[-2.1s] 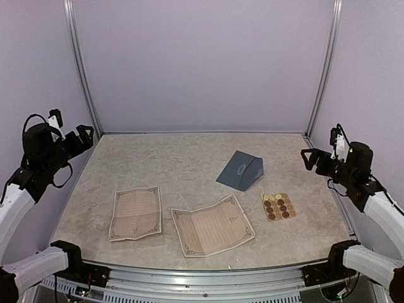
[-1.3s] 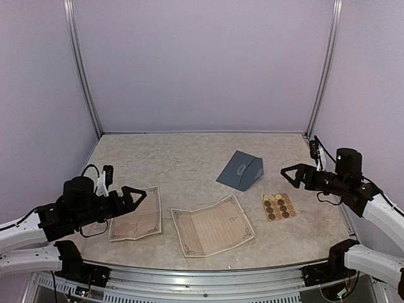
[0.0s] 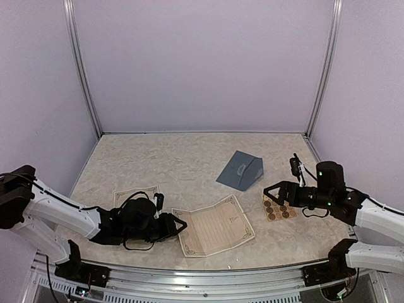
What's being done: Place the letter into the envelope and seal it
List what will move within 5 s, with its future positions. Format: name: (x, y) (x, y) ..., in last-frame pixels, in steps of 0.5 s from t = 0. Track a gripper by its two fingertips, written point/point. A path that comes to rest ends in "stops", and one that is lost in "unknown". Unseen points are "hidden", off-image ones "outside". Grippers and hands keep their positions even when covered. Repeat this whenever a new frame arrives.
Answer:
beige letter with white back: (212, 228) (216, 227) (213, 213) (213, 201) (216, 204) (217, 201) (217, 197) (222, 193) (234, 186) (240, 187) (234, 183)
robot's left gripper: (179, 228)/(186, 224) (185, 229)/(186, 229) (192, 208)/(192, 208) (188, 196)/(188, 196) (188, 199)/(188, 199) (186, 195)/(186, 195) (185, 192)/(185, 192) (181, 189)/(181, 189) (169, 182)/(176, 182) (142, 166)/(150, 162) (161, 181)/(170, 177)
robot's right gripper: (265, 191)/(279, 194) (264, 193)/(278, 196) (261, 196)/(273, 197) (253, 200)/(260, 197) (253, 198)/(258, 196) (246, 206)/(250, 203) (247, 199)/(247, 198) (249, 194)/(249, 194) (252, 189)/(252, 189) (255, 189)/(255, 188) (265, 189)/(265, 189)

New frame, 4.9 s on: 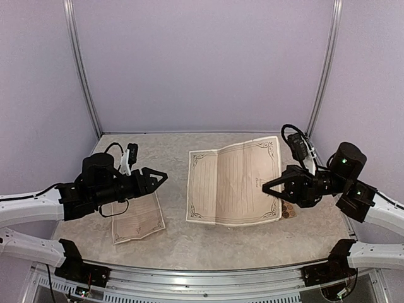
beige letter with white back: (235, 183) (229, 181) (233, 182) (236, 182) (240, 183) (240, 184) (234, 182) (230, 181) (226, 175) (211, 155) (216, 156)
robot's left gripper: (157, 180)/(166, 176) (186, 188)/(190, 190) (199, 189)/(200, 193) (203, 186)/(203, 191) (208, 187)/(209, 191) (213, 189)/(213, 193) (213, 190)/(212, 190) (212, 189)/(212, 189) (210, 182)/(210, 182) (195, 161)/(195, 161) (199, 158)/(199, 158)
robot's right gripper: (263, 188)/(263, 188) (265, 187)/(264, 187) (264, 184)/(264, 184) (263, 187)/(263, 187) (264, 189)/(264, 189) (264, 190)/(264, 190) (260, 187)/(260, 187) (251, 182)/(251, 182) (242, 184)/(244, 181) (239, 135)/(255, 139) (248, 141)/(264, 150)

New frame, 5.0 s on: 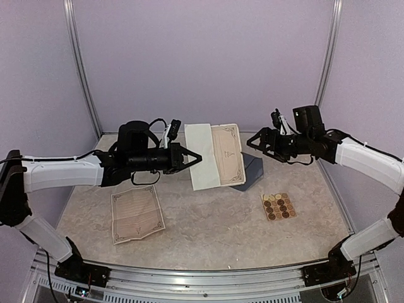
beige letter with white back: (216, 156) (220, 167) (220, 164) (224, 155) (222, 158) (225, 157) (225, 156) (225, 157) (224, 155) (207, 144) (189, 141)
robot's left gripper: (200, 158)/(200, 158) (213, 177)/(213, 177) (202, 170)/(202, 170) (204, 158)/(204, 158) (217, 162)/(217, 161) (224, 159)/(224, 159) (216, 154)/(221, 145) (206, 156)/(216, 145) (215, 155)/(216, 153) (198, 141)/(198, 141) (181, 139)/(181, 139)
robot's right gripper: (247, 143)/(263, 152) (245, 166)/(256, 171) (252, 158)/(264, 166) (245, 156)/(246, 167) (237, 156)/(235, 167) (233, 159)/(231, 163) (231, 159)/(231, 159) (231, 159)/(231, 159) (232, 157)/(232, 157) (239, 150)/(247, 160) (253, 169)/(266, 177)

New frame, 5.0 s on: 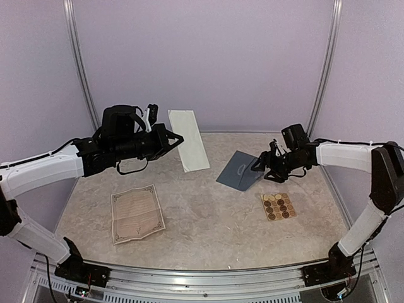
beige letter with white back: (189, 141) (186, 141) (183, 135) (181, 134) (182, 136) (177, 134) (182, 144) (190, 152) (197, 149) (201, 150) (216, 167)
blue-gray envelope: (241, 171) (241, 171) (241, 171) (239, 170) (237, 170) (229, 177) (215, 200) (211, 211) stops
robot's left gripper: (182, 139)/(182, 139) (179, 139)/(179, 139) (177, 133)/(177, 133) (174, 132)/(174, 132) (176, 134)/(176, 134) (170, 130)/(170, 130) (172, 141)/(172, 141) (183, 153)/(183, 153) (189, 148)/(189, 148) (192, 149)/(192, 149) (191, 156)/(196, 151)
robot's right gripper: (252, 168)/(265, 177) (259, 168)/(270, 175) (256, 167)/(264, 172) (256, 168)/(261, 171) (256, 169)/(256, 169) (248, 160)/(248, 160) (227, 187)/(228, 187) (225, 167)/(238, 175) (220, 139)/(219, 149) (208, 145)/(207, 149) (207, 151)/(207, 151)

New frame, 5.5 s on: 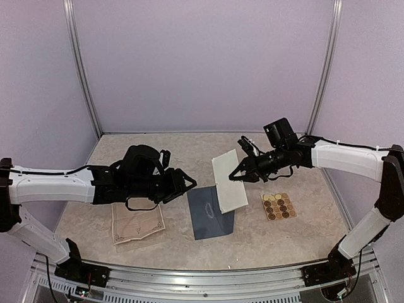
beige letter with white back: (230, 182) (231, 196) (232, 203) (232, 206) (230, 206) (235, 189) (228, 172) (220, 161) (209, 145) (201, 121) (204, 106)
robot's left gripper: (184, 190)/(195, 183) (185, 214)/(196, 209) (186, 221)/(195, 217) (191, 217)/(199, 214) (193, 217)/(200, 214) (183, 210)/(195, 205) (186, 145)/(204, 138) (197, 150)/(212, 148) (207, 149)/(207, 149) (176, 98)/(176, 98) (182, 93)/(182, 93)
robot's right gripper: (230, 178)/(230, 178) (231, 194)/(231, 194) (233, 198)/(233, 198) (234, 204)/(234, 204) (232, 203)/(232, 203) (235, 193)/(235, 193) (229, 158)/(229, 158) (221, 164)/(221, 164) (221, 163)/(221, 164) (231, 126)/(236, 137) (226, 116)/(225, 119)

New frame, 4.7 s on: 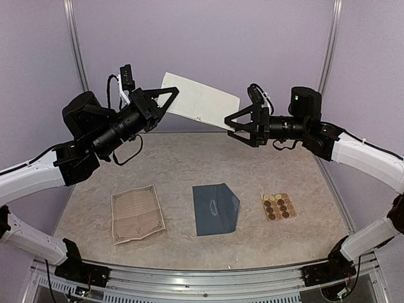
beige letter with white back: (198, 102) (206, 114) (205, 143) (196, 175) (196, 170) (194, 143) (196, 118) (199, 123) (215, 153) (233, 187) (236, 197)
robot's left gripper: (176, 90)/(176, 90) (179, 105)/(185, 97) (155, 117)/(171, 112) (196, 162)/(206, 165) (202, 166)/(202, 166) (190, 125)/(190, 125) (191, 106)/(191, 106) (191, 107)/(191, 107) (185, 155)/(196, 146) (188, 204)/(201, 198) (190, 214)/(201, 210)
robot's right gripper: (226, 120)/(228, 133) (226, 119)/(226, 119) (225, 150)/(225, 150) (214, 167)/(214, 167) (214, 164)/(215, 164) (220, 130)/(229, 137) (207, 117)/(208, 124) (202, 112)/(202, 112) (221, 147)/(221, 147) (238, 189)/(238, 189) (238, 192)/(238, 192)

